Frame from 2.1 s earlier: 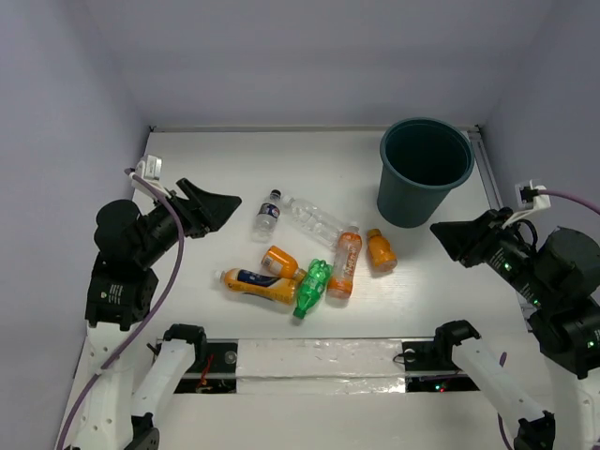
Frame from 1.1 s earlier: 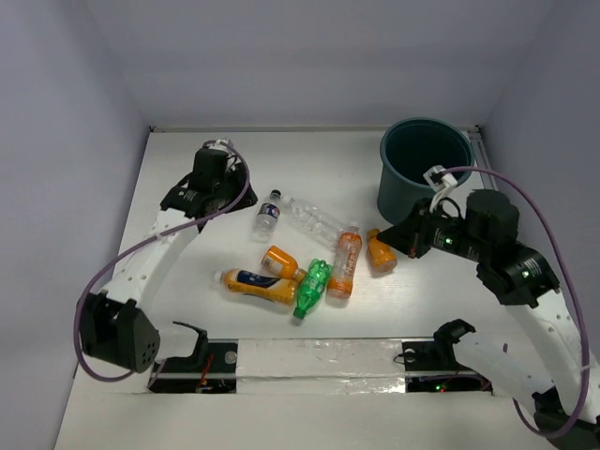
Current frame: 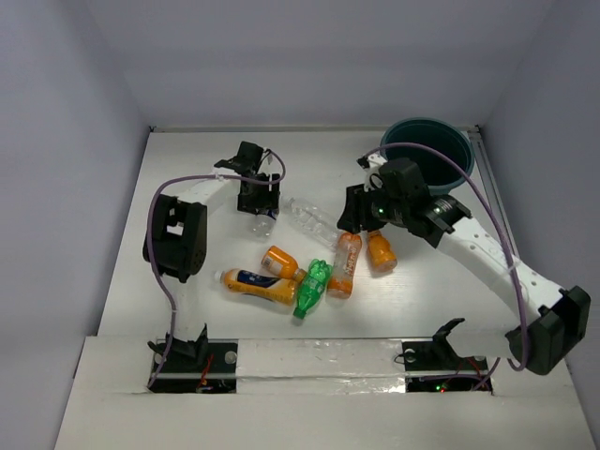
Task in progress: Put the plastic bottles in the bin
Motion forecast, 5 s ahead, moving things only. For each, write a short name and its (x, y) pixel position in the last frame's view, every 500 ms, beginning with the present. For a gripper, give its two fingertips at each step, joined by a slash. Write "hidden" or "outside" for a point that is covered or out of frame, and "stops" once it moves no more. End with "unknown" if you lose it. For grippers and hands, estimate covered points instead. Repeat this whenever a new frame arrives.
small clear bottle with blue label: (266, 215) (259, 202) (246, 174) (241, 186) (248, 183) (279, 168) (324, 147) (379, 122) (428, 133) (428, 179) (428, 179)
large clear bottle: (315, 221) (315, 221) (316, 221) (317, 215) (369, 127) (422, 101) (434, 146) (411, 172) stops
left gripper: (276, 210)/(245, 209) (267, 201)/(247, 202) (256, 171)/(247, 183) (251, 183)/(243, 197) (261, 180)/(251, 194) (294, 164)/(282, 179) (340, 144)/(327, 160) (393, 122)/(380, 138) (437, 130)/(418, 144) (389, 153)/(364, 165) (287, 217)/(270, 236)
right gripper: (341, 227)/(369, 228) (312, 211)/(338, 200) (299, 209)/(324, 196) (299, 210)/(323, 196) (358, 131)/(365, 110) (413, 98)/(420, 86) (431, 120)/(454, 127) (461, 145)/(465, 124) (458, 215)/(455, 186) (410, 228)/(410, 214) (349, 251)/(382, 258)

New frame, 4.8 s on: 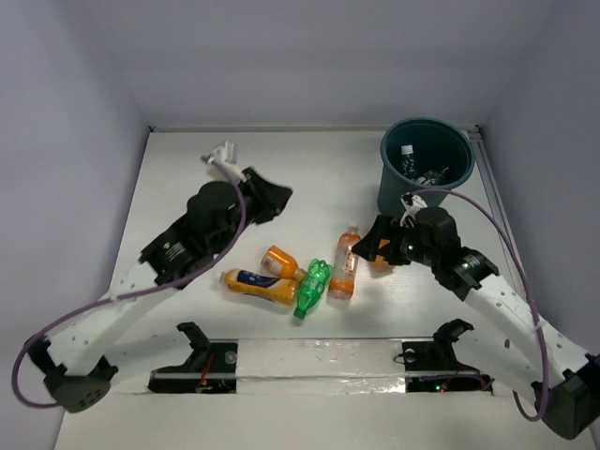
tall orange bottle with white cap: (346, 262) (346, 262) (343, 262) (348, 244) (395, 165) (469, 113) (431, 138) (425, 153) (428, 156) stops
yellow-orange bottle with blue label: (259, 285) (259, 285) (259, 285) (259, 285) (259, 285) (257, 285) (258, 284) (254, 281) (257, 218) (317, 146) (389, 112)
left gripper: (291, 190)/(281, 207) (279, 269)/(248, 292) (277, 279)/(250, 318) (278, 279)/(252, 319) (262, 268)/(240, 308) (255, 267)/(234, 306) (255, 267)/(235, 301) (251, 265)/(233, 290) (251, 198)/(233, 221) (314, 131)/(298, 150) (395, 107)/(377, 121)
right gripper: (353, 250)/(388, 259) (341, 253)/(371, 257) (335, 252)/(360, 255) (339, 234)/(361, 240) (390, 169)/(393, 153) (456, 111)/(475, 125) (446, 118)/(467, 135) (453, 164)/(447, 150) (449, 211)/(438, 186) (440, 234)/(433, 216) (434, 247)/(428, 236)

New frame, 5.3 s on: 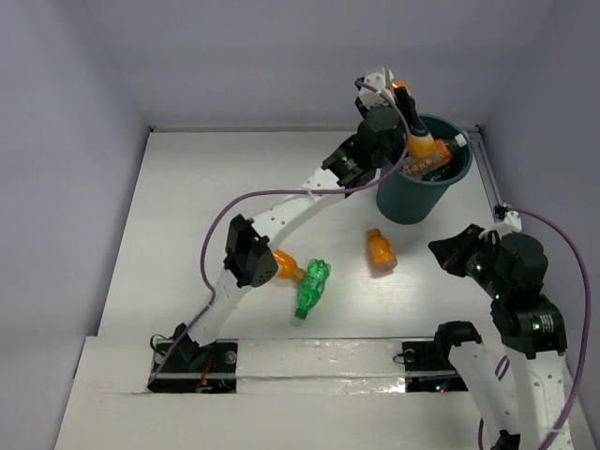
tall orange bottle with white cap: (430, 157) (432, 157) (432, 157) (432, 157) (432, 157) (432, 157) (432, 157) (432, 157) (432, 159) (424, 160) (415, 159)
yellow-orange bottle with blue label: (413, 121) (415, 143) (415, 143) (415, 143) (415, 143) (415, 143) (415, 143) (415, 143) (410, 141) (401, 151) (396, 163)
green bottle: (312, 288) (312, 288) (312, 288) (312, 288) (312, 288) (312, 288) (315, 263) (368, 188) (430, 143) (426, 162) (424, 173)
small orange bottle with barcode: (282, 265) (282, 265) (282, 265) (282, 265) (281, 265) (280, 264) (282, 259) (289, 256) (292, 257) (291, 261) (288, 265)
left gripper: (423, 123)/(403, 138) (428, 133)/(381, 137) (382, 97)/(381, 130) (277, 235)/(265, 253) (277, 251)/(246, 276) (281, 261)/(246, 288) (282, 259)/(246, 286) (286, 257)/(248, 279) (292, 253)/(251, 271) (295, 253)/(254, 267) (296, 254)/(256, 264)
right gripper: (432, 251)/(428, 244) (432, 250)/(428, 243) (428, 239)/(424, 231) (367, 258)/(383, 265) (330, 267)/(361, 273) (303, 272)/(337, 278) (309, 251)/(333, 259) (364, 180)/(386, 193) (425, 133)/(447, 146) (420, 150)/(454, 155) (418, 157)/(455, 161)

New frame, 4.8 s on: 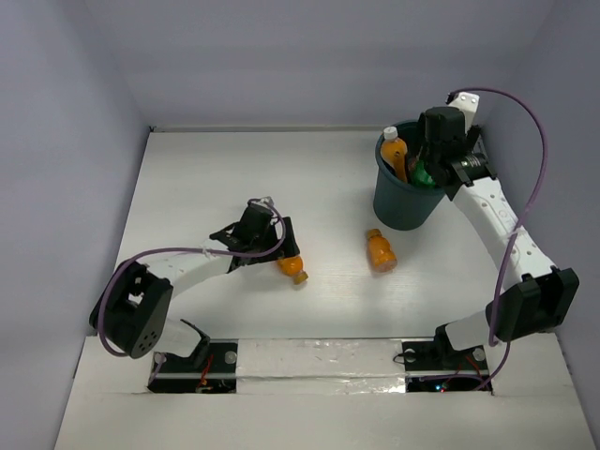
tall orange bottle with white cap: (417, 160) (412, 157) (410, 150) (410, 150) (410, 150) (410, 150) (410, 150) (410, 149) (412, 144) stops
small orange bottle with barcode: (290, 263) (284, 269) (282, 270) (279, 281) (278, 290) (280, 285) (280, 278) (283, 264) (297, 219) (319, 170) (390, 117)
small orange bottle: (381, 251) (381, 251) (381, 251) (381, 251) (381, 251) (381, 251) (381, 251) (380, 251) (379, 246) (393, 228) (461, 175)
left gripper: (296, 253)/(257, 263) (294, 255)/(254, 265) (282, 237)/(247, 251) (271, 267)/(240, 299) (288, 276)/(257, 313) (289, 270)/(259, 306) (292, 263)/(261, 290) (294, 252)/(269, 270) (307, 209)/(284, 225) (329, 161)/(308, 180) (402, 111)/(382, 128)
right gripper: (418, 159)/(461, 157) (419, 151)/(442, 167) (388, 226)/(405, 240) (365, 251)/(398, 260) (360, 261)/(395, 268) (361, 266)/(395, 272) (365, 265)/(396, 272) (369, 259)/(395, 265) (362, 254)/(391, 258) (377, 245)/(400, 250) (439, 212)/(463, 226)

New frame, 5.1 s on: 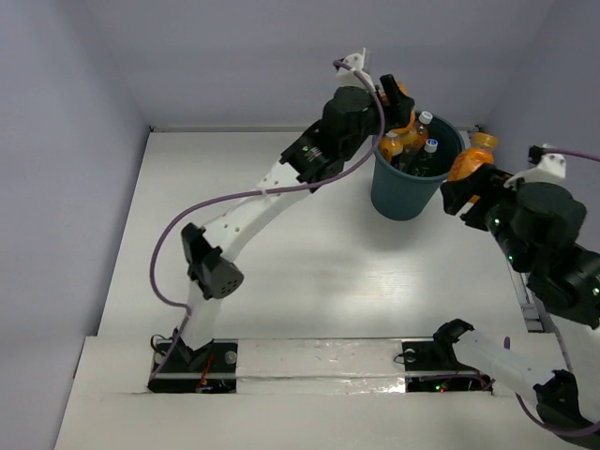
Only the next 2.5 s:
small orange bottle with barcode: (399, 111) (414, 153) (406, 166) stops
small orange bottle: (470, 169) (479, 168) (452, 152) (423, 155) (431, 157) (431, 157)
left gripper: (412, 104)/(391, 122) (424, 149)/(380, 148) (397, 146)/(356, 150) (307, 163)/(296, 194) (265, 197)/(255, 227) (263, 181)/(253, 213)
right gripper: (447, 208)/(472, 223) (455, 208)/(477, 222) (430, 180)/(452, 191) (409, 152)/(431, 161) (449, 161)/(476, 171) (484, 208)/(514, 206)

